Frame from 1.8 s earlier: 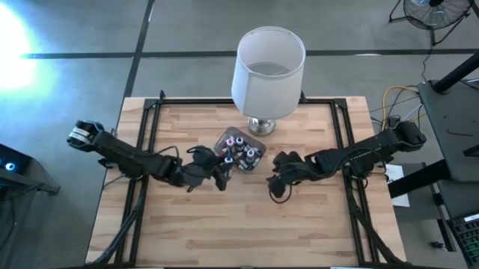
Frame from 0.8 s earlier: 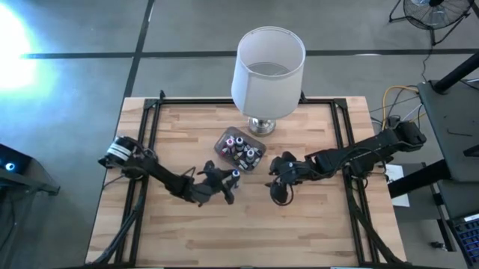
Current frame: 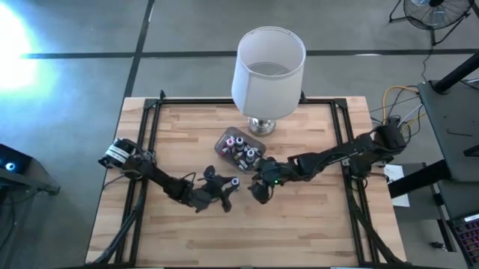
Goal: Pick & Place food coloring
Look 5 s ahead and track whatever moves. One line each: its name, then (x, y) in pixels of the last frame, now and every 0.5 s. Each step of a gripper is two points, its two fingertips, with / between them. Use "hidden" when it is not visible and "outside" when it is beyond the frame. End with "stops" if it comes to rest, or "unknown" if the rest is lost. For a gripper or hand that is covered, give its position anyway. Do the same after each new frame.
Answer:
robot's left gripper: (236, 181)/(238, 185) (232, 182)/(235, 189) (227, 181)/(230, 189) (226, 177)/(229, 185) (227, 178)/(229, 186) (229, 181)/(230, 185) (215, 178)/(216, 182) (191, 195)/(192, 198) (183, 197)/(184, 201) (187, 197)/(189, 201) (188, 196)/(190, 200)
robot's right gripper: (248, 189)/(252, 180) (242, 183)/(247, 172) (239, 187)/(246, 172) (256, 197)/(262, 181) (258, 196)/(263, 181) (257, 195)/(263, 181) (252, 194)/(258, 179) (244, 199)/(249, 184) (248, 207)/(253, 192) stops

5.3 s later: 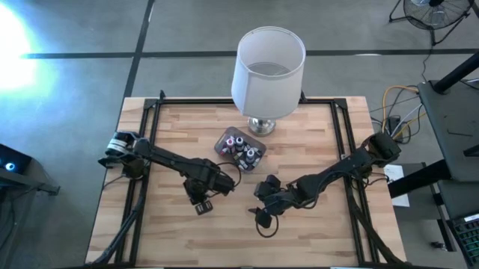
blue food coloring bottle: hidden hidden (216, 185) (217, 187) (218, 188) (223, 188) (223, 189) (224, 197) (225, 196) (232, 196) (239, 195)
robot's left gripper: (191, 195)/(193, 200) (193, 193)/(195, 197) (197, 187)/(200, 194) (211, 183)/(214, 189) (208, 196)/(211, 201) (210, 176)/(215, 180) (217, 176)/(222, 179) (227, 187)/(231, 191) (206, 186)/(212, 187) (215, 185)/(221, 186) (236, 189)/(240, 189)

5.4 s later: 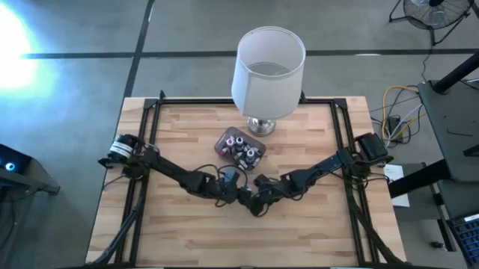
blue food coloring bottle: (244, 194) (246, 199) (248, 204) (251, 209) (254, 211) (253, 207) (254, 203) (255, 203) (255, 203) (274, 200) (305, 194)
robot's left gripper: (246, 192)/(251, 194) (229, 185)/(234, 187) (236, 186)/(241, 186) (248, 194)/(253, 195) (243, 210)/(248, 212) (254, 218)/(258, 220) (244, 202)/(248, 206) (238, 192)/(243, 197) (234, 192)/(238, 197) stops
robot's right gripper: (247, 208)/(256, 202) (247, 209)/(255, 203) (255, 211)/(263, 201) (259, 214)/(267, 204) (263, 210)/(273, 203) (255, 203)/(265, 195) (268, 205)/(272, 191) (268, 209)/(267, 196) (266, 207)/(265, 198) (276, 206)/(276, 201) (308, 200)/(310, 196)

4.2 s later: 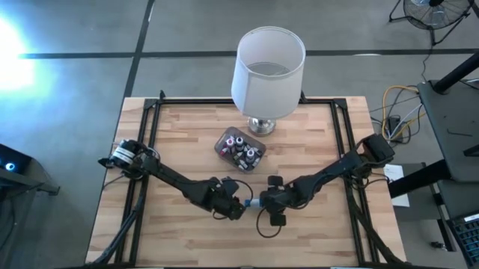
blue food coloring bottle: (255, 203) (287, 198) (310, 197) (321, 203) (332, 209) (331, 209) (329, 207) (330, 205) (330, 205) (330, 204) (302, 184)
robot's right gripper: (266, 207)/(265, 200) (288, 196)/(287, 192) (322, 200)/(325, 196) (347, 210)/(350, 205) (338, 213)/(343, 208) (331, 210)/(337, 200) (332, 210)/(338, 198) (324, 212)/(327, 200) (317, 210)/(318, 197) (318, 206)/(319, 200) (303, 198)/(304, 193)

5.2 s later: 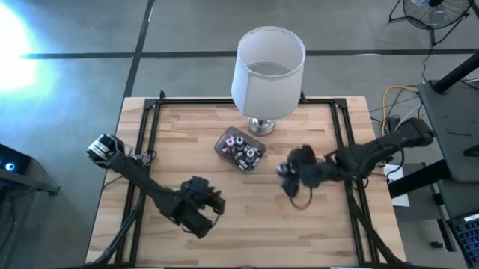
blue food coloring bottle: (284, 171) (252, 154) hidden hidden hidden hidden (243, 152) stops
robot's left gripper: (216, 189)/(222, 191) (198, 172)/(204, 174) (183, 157)/(188, 159) (176, 153)/(181, 154) (182, 156)/(187, 157) (201, 169)/(205, 170) (212, 179)/(216, 180) (231, 174)/(233, 179) (211, 149)/(209, 154) (189, 151)/(187, 155) (186, 153)/(185, 158)
robot's right gripper: (279, 174)/(282, 169) (247, 153)/(250, 149) (230, 146)/(233, 142) (235, 144)/(240, 140) (236, 151)/(243, 142) (253, 170)/(258, 159) (288, 188)/(291, 178) (310, 203)/(305, 192) (314, 169)/(310, 160) (315, 169)/(311, 159) (311, 173)/(308, 163)

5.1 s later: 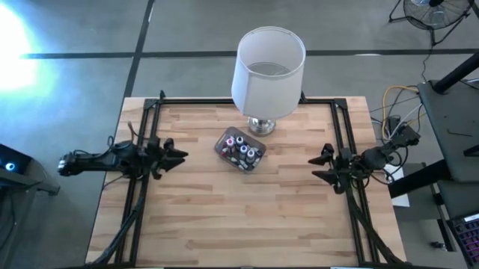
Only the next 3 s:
robot's right gripper: (311, 173)/(308, 163) (311, 173)/(308, 163) (311, 174)/(307, 163) (315, 190)/(308, 179) stops

